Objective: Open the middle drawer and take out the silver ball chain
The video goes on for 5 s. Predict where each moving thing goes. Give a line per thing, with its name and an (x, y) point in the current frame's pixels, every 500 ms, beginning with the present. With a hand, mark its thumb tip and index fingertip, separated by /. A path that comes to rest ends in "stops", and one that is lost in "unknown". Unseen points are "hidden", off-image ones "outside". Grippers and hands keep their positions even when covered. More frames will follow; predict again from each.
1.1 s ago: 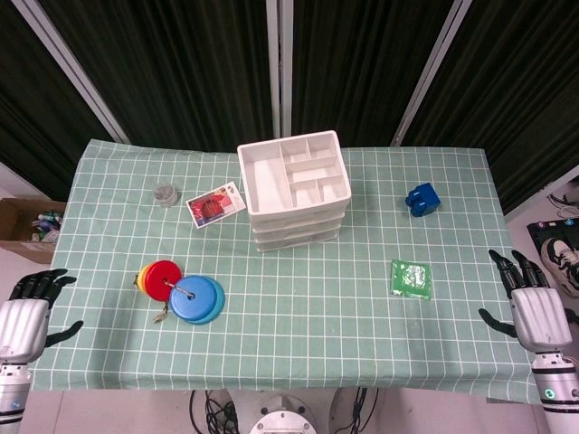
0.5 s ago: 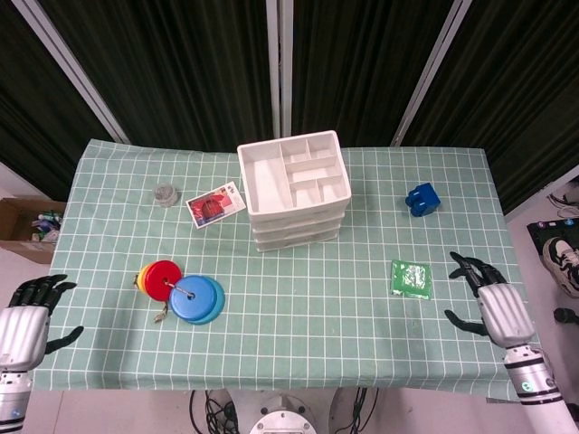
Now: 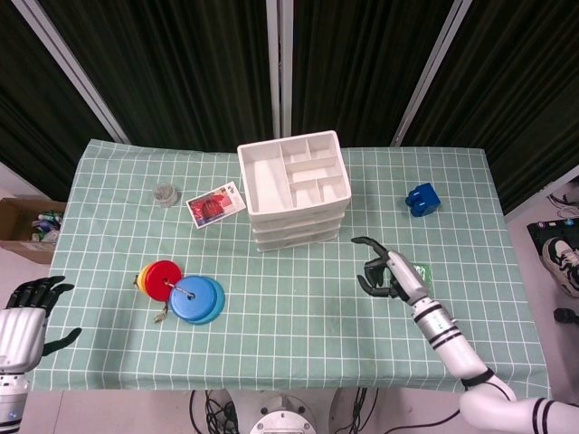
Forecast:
clear middle drawer: (295, 212) (295, 212) (295, 212) (289, 211) (289, 214) (289, 220) (289, 220) (289, 220) (289, 222) (290, 233) (292, 250)
right robot hand: (357, 276)/(352, 240) (312, 262)/(303, 235) (295, 259)/(286, 234) (288, 259)/(278, 233) (287, 263)/(277, 238) (289, 271)/(278, 245) (298, 288)/(288, 248) (317, 276)/(302, 237) (315, 266)/(300, 234) (316, 276)/(300, 250) (320, 295)/(302, 268)

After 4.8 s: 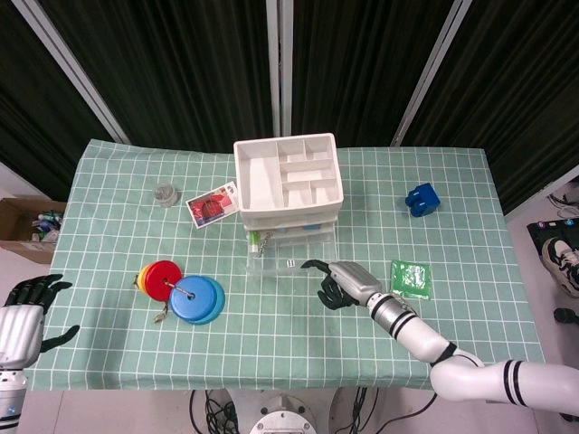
silver ball chain: (264, 244) (263, 253) (263, 253) (263, 253) (263, 253) (263, 253) (263, 253) (264, 254) (267, 259) (272, 261) (296, 290)
left robot hand: (79, 326)/(72, 284) (77, 327)/(70, 286) (75, 328)/(67, 286) (68, 333)/(58, 292) stops
right robot hand: (318, 292)/(301, 267) (322, 300)/(303, 269) (321, 287)/(296, 260) (283, 262)/(268, 242) (267, 258)/(254, 243) (263, 257)/(251, 246) (261, 256)/(250, 248) (261, 256)/(251, 248) (262, 256)/(252, 248) (269, 256)/(259, 248) (294, 284)/(285, 275)

